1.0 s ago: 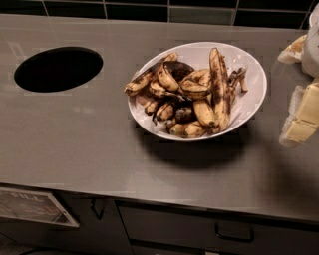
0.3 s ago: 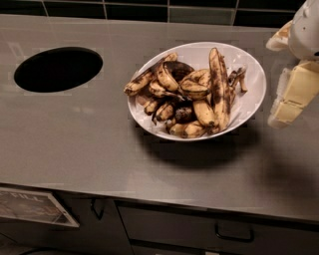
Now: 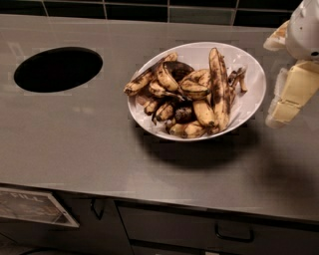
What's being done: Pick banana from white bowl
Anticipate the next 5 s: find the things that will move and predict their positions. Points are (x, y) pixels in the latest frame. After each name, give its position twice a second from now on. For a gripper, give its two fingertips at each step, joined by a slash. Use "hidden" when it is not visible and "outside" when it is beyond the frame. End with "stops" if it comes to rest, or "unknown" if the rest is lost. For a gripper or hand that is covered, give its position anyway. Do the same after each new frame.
robot gripper with yellow fingers: (272, 125)/(265, 46) (250, 117)/(246, 44) (238, 111)/(237, 44) (234, 108)/(238, 46) (227, 102)/(237, 49) (221, 95)/(232, 46) (217, 90)/(229, 48) (216, 90)/(227, 55) (215, 88)/(226, 60) (214, 83)/(222, 61) (210, 77)/(220, 57)

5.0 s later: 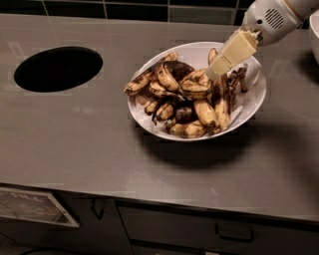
long brown-spotted banana: (220, 90) (221, 90) (221, 90) (222, 90) (220, 90) (220, 90) (219, 90) (223, 85) (227, 81) (233, 78) (237, 76)
robot gripper with yellow fingers: (210, 77)/(220, 57) (210, 77)/(219, 57) (209, 77)/(218, 58) (208, 79)/(217, 60) (209, 78)/(217, 62) (209, 77)/(216, 63) (209, 77)/(215, 64) (214, 71)/(220, 58) (221, 64)/(227, 51) (230, 61)/(235, 47) (236, 58)/(241, 44)

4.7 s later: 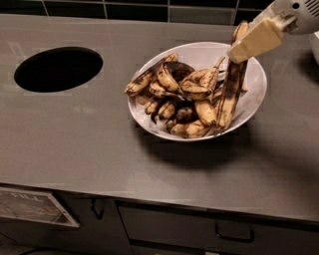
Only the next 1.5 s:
long brown-spotted banana: (235, 77) (239, 75) (243, 73) (245, 72)
robot gripper with yellow fingers: (233, 59)/(238, 46) (238, 57)/(243, 44) (243, 56)/(248, 41) (247, 54)/(251, 40)

